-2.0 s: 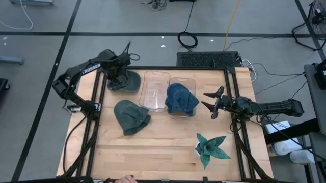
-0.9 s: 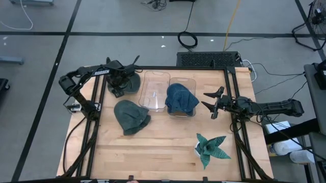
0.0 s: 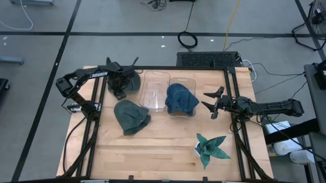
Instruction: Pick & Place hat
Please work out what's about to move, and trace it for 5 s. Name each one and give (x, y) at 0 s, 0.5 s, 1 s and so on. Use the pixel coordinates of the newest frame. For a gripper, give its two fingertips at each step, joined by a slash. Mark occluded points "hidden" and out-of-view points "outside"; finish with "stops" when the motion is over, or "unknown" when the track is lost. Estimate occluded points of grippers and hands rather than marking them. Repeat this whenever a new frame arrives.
dark green baseball cap: (124, 81) (124, 81) (126, 79) (128, 77) (129, 75) (129, 73) (129, 71) (134, 68) (136, 69) (137, 70) (139, 71)
robot's left gripper: (112, 90)/(115, 96) (113, 89)/(114, 93) (112, 88)/(112, 88) (112, 76)/(113, 77) (119, 73)/(119, 73) (116, 65)/(117, 66) (117, 61)/(117, 62) (126, 59)/(126, 59) (129, 61)/(129, 61) (129, 66)/(129, 66) (131, 65)/(131, 65)

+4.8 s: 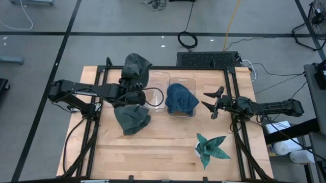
dark green baseball cap: (137, 72) (143, 70) (151, 70) (154, 70) (155, 72) (155, 77) (156, 79) (156, 80) (156, 80) (154, 84) (154, 84)
robot's left gripper: (130, 67)/(130, 67) (137, 67)/(137, 67) (146, 66)/(146, 66) (147, 64)/(147, 64) (145, 70)/(145, 70) (149, 78)/(149, 78) (153, 83)/(151, 82) (154, 86)/(151, 86) (153, 85)/(148, 84) (148, 79)/(144, 80) (147, 74)/(148, 77)

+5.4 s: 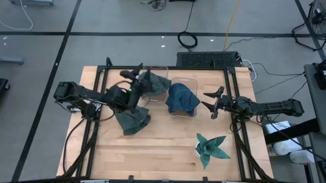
robot's left gripper: (142, 63)/(150, 68) (169, 71)/(173, 79) (159, 58)/(163, 67) (155, 65)/(159, 73) (148, 73)/(151, 80) (143, 76)/(147, 82) (146, 81)/(149, 87) (146, 82)/(149, 88) (150, 74)/(154, 80) (149, 76)/(153, 82) (150, 79)/(150, 80)

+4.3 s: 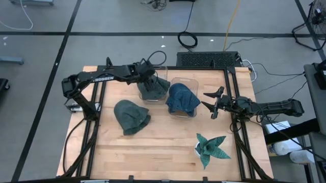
robot's left gripper: (148, 73)/(152, 79) (149, 77)/(152, 82) (150, 80)/(150, 80) (153, 77)/(153, 77) (156, 79)/(156, 79) (154, 83)/(154, 84) (157, 81)/(156, 86) (152, 75)/(152, 85) (144, 79)/(146, 91) (125, 87)/(126, 99) (120, 90)/(123, 100)

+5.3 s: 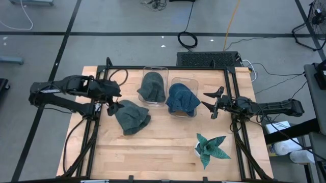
robot's left gripper: (122, 95)/(125, 105) (124, 107)/(126, 117) (134, 117)/(136, 127) (135, 118)/(137, 127) (136, 115)/(139, 122) (136, 114)/(140, 122) (137, 116)/(141, 123) (137, 116)/(141, 122) (137, 118)/(140, 122) stops

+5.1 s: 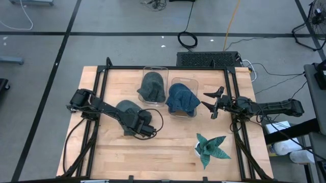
robot's left gripper: (138, 121)/(138, 121) (136, 124)/(139, 128) (139, 122)/(145, 128) (139, 120)/(145, 125) (136, 118)/(141, 123) (141, 123)/(141, 123) (139, 122)/(140, 123) (136, 128)/(138, 130) (138, 127)/(138, 134) (134, 126)/(133, 132) (131, 121)/(130, 125)

